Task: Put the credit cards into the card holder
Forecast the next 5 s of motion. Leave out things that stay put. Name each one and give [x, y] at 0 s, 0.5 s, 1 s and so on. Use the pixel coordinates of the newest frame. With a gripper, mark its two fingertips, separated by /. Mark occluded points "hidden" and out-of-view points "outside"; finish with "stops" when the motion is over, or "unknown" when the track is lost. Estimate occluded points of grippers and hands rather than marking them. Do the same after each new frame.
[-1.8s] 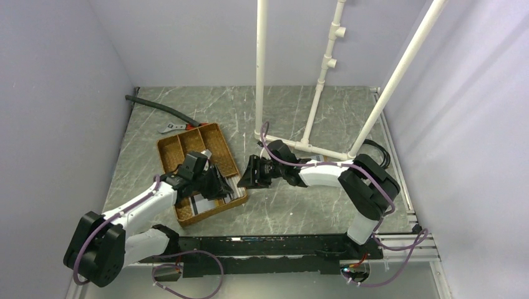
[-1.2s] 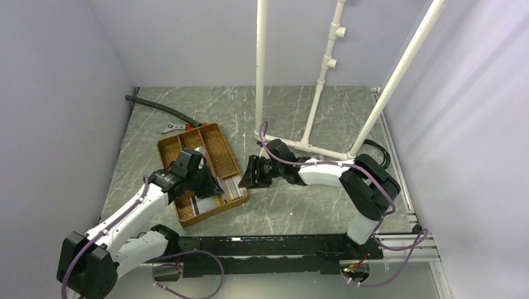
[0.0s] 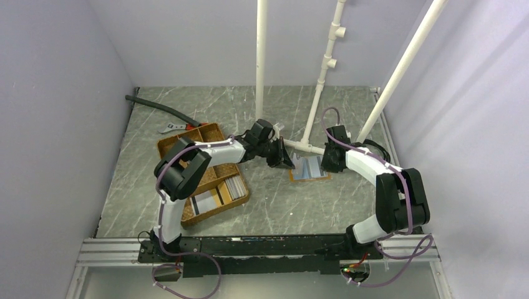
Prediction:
silver credit card: [298, 167] [301, 168] [303, 167] [305, 167] [306, 167] [306, 167] [306, 167] [307, 167] [310, 165] stops
robot's left gripper: [294, 167]/[294, 167] [298, 169]/[298, 169] [300, 170]/[300, 170] [301, 172]/[301, 172] [298, 175]/[298, 175] [298, 176]/[298, 176] [301, 171]/[301, 171] [302, 170]/[302, 170] [305, 168]/[305, 168] [306, 168]/[311, 166] [305, 165]/[312, 164]

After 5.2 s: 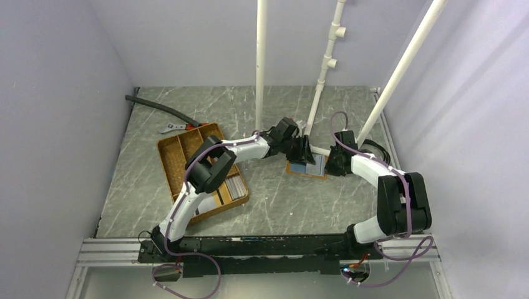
robot's left gripper: [307, 164]/[315, 164] [311, 167]/[321, 167] [313, 168]/[325, 169] [299, 177]/[313, 179] [220, 188]/[240, 181] [216, 204]/[235, 192] [222, 198]/[240, 188] [225, 193]/[236, 188] [226, 192]/[229, 190] [224, 187]/[229, 185] [215, 190]/[234, 181]
robot's right gripper: [327, 171]/[327, 172] [327, 173]/[328, 174] [328, 175]/[329, 175] [333, 171]/[339, 173] [256, 175]/[269, 172] [238, 186]/[248, 184] [242, 187]/[245, 187] stops

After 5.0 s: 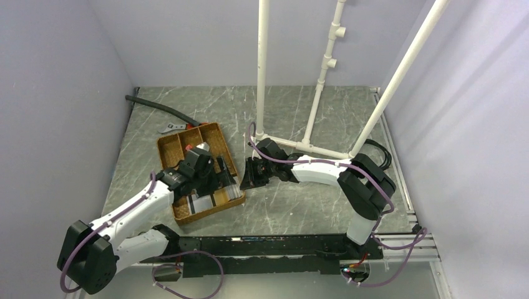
gold credit card: hidden hidden hidden [225, 191] [223, 186] [226, 176] [249, 153] [260, 150] [280, 154] [299, 158] [305, 165]
robot's left gripper: [214, 191]/[234, 182] [213, 199]/[233, 191] [222, 192]/[235, 186] [226, 185]/[229, 184] [218, 185]/[218, 185] [222, 175]/[222, 175] [246, 153]/[246, 153] [253, 149]/[253, 149] [267, 154]/[267, 154] [277, 156]/[289, 149] [294, 170]/[294, 170]
robot's right gripper: [240, 188]/[242, 188] [241, 188]/[242, 188] [240, 188]/[241, 188] [240, 188]/[241, 188] [240, 188]/[242, 188] [250, 179]/[259, 178] [255, 163]/[258, 164] [269, 152]/[270, 154] [278, 154]/[278, 154] [308, 158]/[308, 158] [322, 176]/[322, 176]

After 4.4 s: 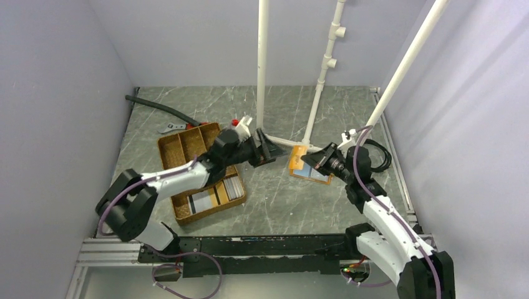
gold credit card: [298, 158] [304, 165] [310, 172] [313, 174] [312, 169] [312, 164] [311, 164] [311, 165] [307, 165] [305, 165] [301, 164]
robot's left gripper: [275, 158]/[285, 152] [291, 169]/[293, 168] [300, 169]/[300, 169] [297, 170]/[297, 170] [296, 170]/[296, 170] [296, 170]/[296, 170] [296, 170]/[296, 170] [294, 169]/[294, 169] [293, 168]/[293, 168] [286, 164]/[287, 164] [289, 162]/[290, 162]
robot's right gripper: [302, 157]/[302, 157] [322, 175]/[322, 175] [318, 174]/[318, 174] [317, 173]/[317, 173] [316, 166]/[316, 166] [316, 161]/[316, 161] [314, 163]/[315, 164] [313, 163]/[320, 166] [303, 162]/[309, 164] [308, 161]/[316, 164] [300, 161]/[308, 163]

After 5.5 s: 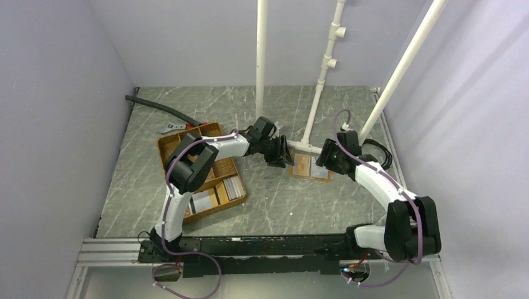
orange card holder: [311, 167] [308, 164] [302, 164] [303, 166] [301, 166] [300, 164] [299, 163] stops
robot's left gripper: [285, 167]/[293, 164] [288, 167]/[296, 163] [288, 163]/[296, 159] [294, 175]/[299, 172] [292, 175]/[295, 174] [292, 174]/[293, 173] [291, 174]/[294, 173] [297, 163]/[298, 163] stops
robot's right gripper: [318, 162]/[330, 167] [318, 170]/[322, 172] [295, 176]/[300, 178] [312, 169]/[320, 173] [309, 173]/[313, 175] [307, 169]/[311, 172] [318, 176]/[322, 179] [308, 168]/[317, 172] [306, 166]/[314, 170] [306, 165]/[312, 168] [318, 176]/[318, 176]

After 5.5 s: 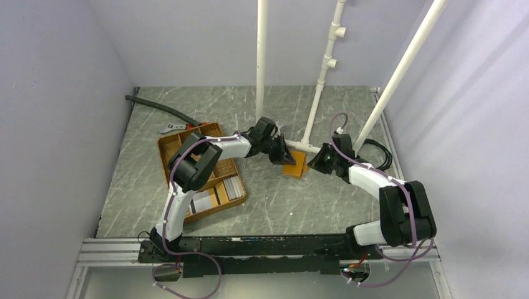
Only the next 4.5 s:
robot's right gripper: [309, 164]/[309, 164] [306, 167]/[306, 167] [318, 166]/[321, 167] [309, 164]/[309, 164] [304, 163]/[304, 163] [299, 170]/[300, 170] [309, 174]/[316, 176] [304, 169]/[315, 172] [298, 168]/[310, 170] [306, 166]/[310, 166]

